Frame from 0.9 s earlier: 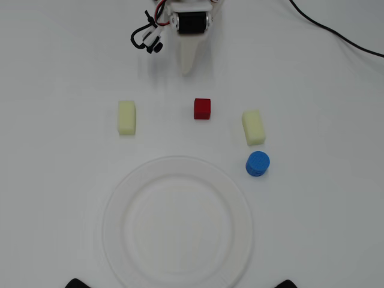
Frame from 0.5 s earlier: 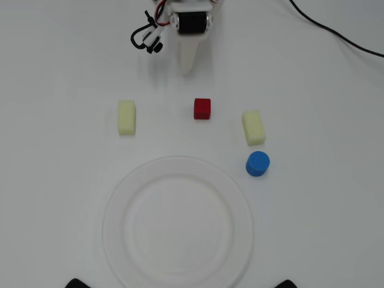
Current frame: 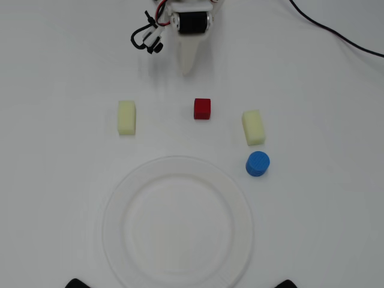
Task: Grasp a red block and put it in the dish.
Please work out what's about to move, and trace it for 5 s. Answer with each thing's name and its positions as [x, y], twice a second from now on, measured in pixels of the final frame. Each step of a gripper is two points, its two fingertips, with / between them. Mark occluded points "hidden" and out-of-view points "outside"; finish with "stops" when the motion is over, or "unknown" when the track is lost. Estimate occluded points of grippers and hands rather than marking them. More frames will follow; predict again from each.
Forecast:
red block: [202, 109] [202, 109] [202, 109] [202, 109] [200, 105] [188, 114] [167, 140] [174, 188] [184, 194] [195, 198] [197, 200]
white robot gripper: [186, 73]/[185, 71] [184, 74]/[184, 70] [197, 89]/[196, 79] [207, 115]/[203, 96] [206, 119]/[201, 101] [196, 125]/[192, 111] [179, 151]/[175, 135] [186, 197]/[181, 181] [194, 205]/[188, 188] [201, 210]/[190, 186] [209, 183]/[193, 157]

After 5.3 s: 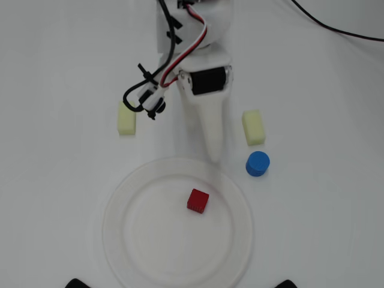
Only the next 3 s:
white robot gripper: [215, 161]/[196, 136] [207, 131]/[194, 113] [199, 100]/[193, 90] [193, 75]/[192, 71] stops

